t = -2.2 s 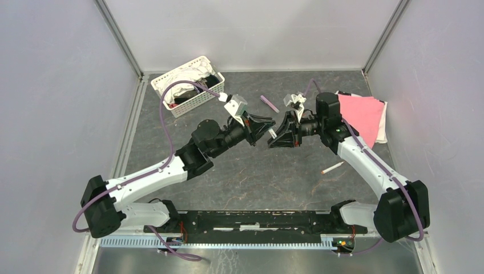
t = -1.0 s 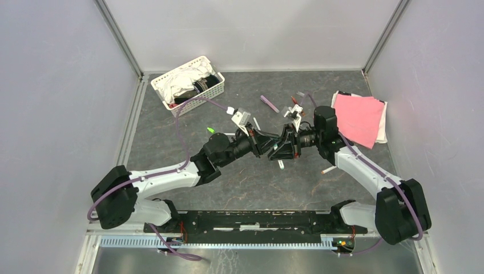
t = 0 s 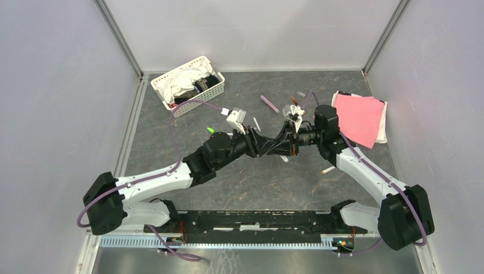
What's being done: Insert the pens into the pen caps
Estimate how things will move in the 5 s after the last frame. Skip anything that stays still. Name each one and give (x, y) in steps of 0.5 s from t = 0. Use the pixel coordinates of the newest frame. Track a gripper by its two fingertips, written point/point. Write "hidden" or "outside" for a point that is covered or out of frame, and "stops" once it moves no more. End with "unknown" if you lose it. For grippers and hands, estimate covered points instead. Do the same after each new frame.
white pen with teal cap: (280, 151) (278, 137) (277, 132) (278, 132) (278, 130) (278, 129) (278, 130) (278, 133) (277, 136) stops
robot's left gripper: (271, 140)/(277, 142) (259, 155)/(270, 163) (265, 152)/(275, 163) (277, 141)/(284, 148) (284, 141)/(284, 141) (282, 139)/(282, 139) (282, 138)/(282, 138) (263, 148)/(271, 163) (265, 110)/(275, 123) (276, 120)/(281, 126) (280, 123)/(280, 123)
robot's right gripper: (266, 150)/(266, 148) (266, 137)/(266, 134) (266, 128)/(266, 126) (266, 129)/(266, 127) (266, 129)/(266, 127) (266, 132)/(266, 128) (266, 131)/(266, 130) (267, 136)/(267, 135) (266, 140)/(266, 138) stops

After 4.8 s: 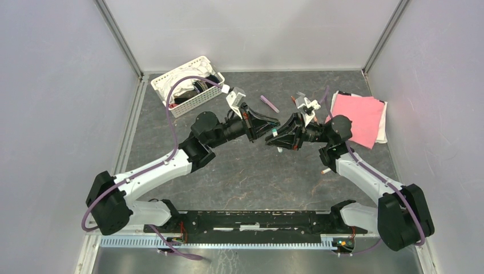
white pen with teal cap: (277, 138) (278, 144) (278, 145) (280, 152) (284, 150) (284, 149) (280, 141) (277, 127) (274, 112) (271, 106) (269, 109)
robot's left gripper: (280, 122)/(280, 122) (282, 132)/(282, 132) (282, 132)/(282, 132) (282, 143)/(282, 143) (289, 140)/(289, 140) (284, 141)/(284, 141) (274, 139)/(285, 148) (243, 128)/(258, 140) (234, 140)/(252, 148) (226, 141)/(245, 147) (226, 142)/(245, 148)
robot's right gripper: (266, 140)/(266, 139) (268, 147)/(268, 146) (269, 148)/(268, 146) (271, 157)/(270, 155) (274, 154)/(273, 152) (274, 153)/(273, 151) (268, 143)/(268, 141) (272, 131)/(273, 129) (275, 101)/(277, 100) (264, 107)/(265, 106) (265, 107)/(268, 105)

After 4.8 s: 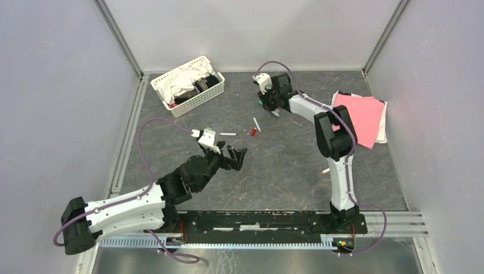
short white pen: (257, 124) (257, 124) (257, 124) (257, 124) (257, 124) (257, 124) (257, 124) (258, 125) (261, 124) (272, 133) (277, 140)
robot's left gripper: (226, 141)/(245, 147) (226, 141)/(245, 147) (229, 143)/(248, 149) (227, 131)/(243, 133) (220, 132)/(231, 130) (207, 129)/(217, 126) (197, 134)/(209, 131) (196, 138)/(208, 135) (204, 139)/(214, 137) (219, 140)/(227, 140) (238, 147)/(245, 147)
robot's right gripper: (265, 107)/(267, 104) (264, 110)/(267, 106) (277, 115)/(280, 107) (287, 137)/(292, 126) (274, 129)/(279, 118) (253, 120)/(259, 113) (256, 120)/(259, 117) (256, 124)/(260, 121) (261, 123)/(261, 122) (278, 131)/(278, 131) (277, 146)/(277, 146)

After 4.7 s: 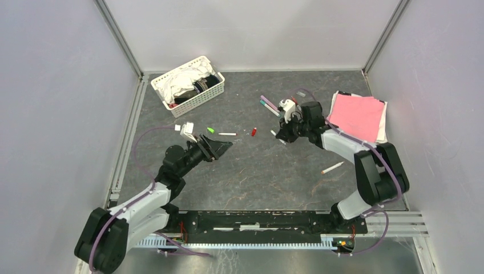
short white pen: (278, 137) (276, 143) (273, 150) (271, 150) (268, 151) (258, 152) (254, 161) (255, 170) hidden hidden (275, 146)
robot's left gripper: (225, 144)/(231, 143) (249, 146)/(257, 146) (263, 138)/(270, 138) (271, 140)/(272, 140) (270, 140)/(270, 140) (258, 139)/(258, 139) (258, 156)/(258, 156) (261, 163)/(261, 163) (260, 163)/(262, 163) (239, 136)/(246, 140) (238, 129)/(244, 134)
robot's right gripper: (277, 135)/(278, 135) (273, 147)/(273, 146) (272, 148)/(272, 147) (271, 147)/(271, 146) (272, 150)/(272, 144) (281, 160)/(275, 140) (269, 168)/(261, 158) (258, 174)/(250, 170) (253, 170)/(253, 170) (264, 160)/(264, 160) (269, 147)/(269, 147)

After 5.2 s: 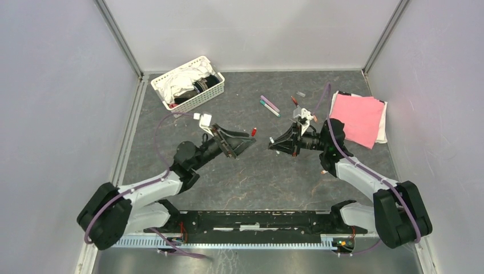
robot's left gripper: (249, 134)/(255, 138) (267, 135)/(273, 139) (275, 136)/(275, 137) (274, 134)/(274, 134) (273, 131)/(273, 131) (275, 133)/(275, 133) (276, 135)/(276, 135) (274, 133)/(274, 133) (274, 133)/(274, 133) (276, 133)/(276, 133) (258, 126)/(268, 130)

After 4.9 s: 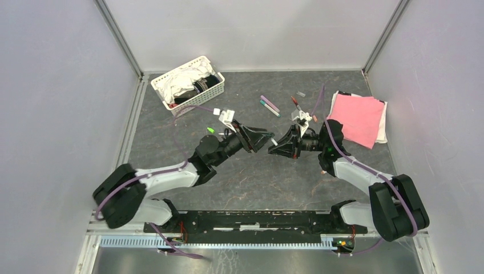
short white pen: (278, 145) (280, 145) (282, 144) (282, 144) (283, 144) (283, 145) (281, 155) (275, 166) (273, 169) (271, 171) (269, 172)
bright green pen cap: (211, 130) (211, 130) (211, 130) (210, 133) (210, 135) (210, 138) (238, 152) (253, 177) (257, 178) stops
robot's left gripper: (266, 129)/(273, 132) (205, 123)/(223, 121) (207, 128)/(214, 125) (206, 132)/(214, 128) (209, 131)/(209, 130) (210, 137)/(210, 137) (238, 151)/(238, 151) (253, 177)/(253, 177) (257, 180)/(257, 180) stops
robot's right gripper: (269, 150)/(269, 149) (271, 149)/(271, 148) (275, 149)/(275, 148) (276, 149)/(276, 148) (276, 149)/(276, 148) (276, 149)/(276, 148) (275, 156)/(274, 155) (272, 165)/(271, 164) (270, 167)/(269, 166) (267, 169)/(267, 168) (267, 170)/(266, 169)

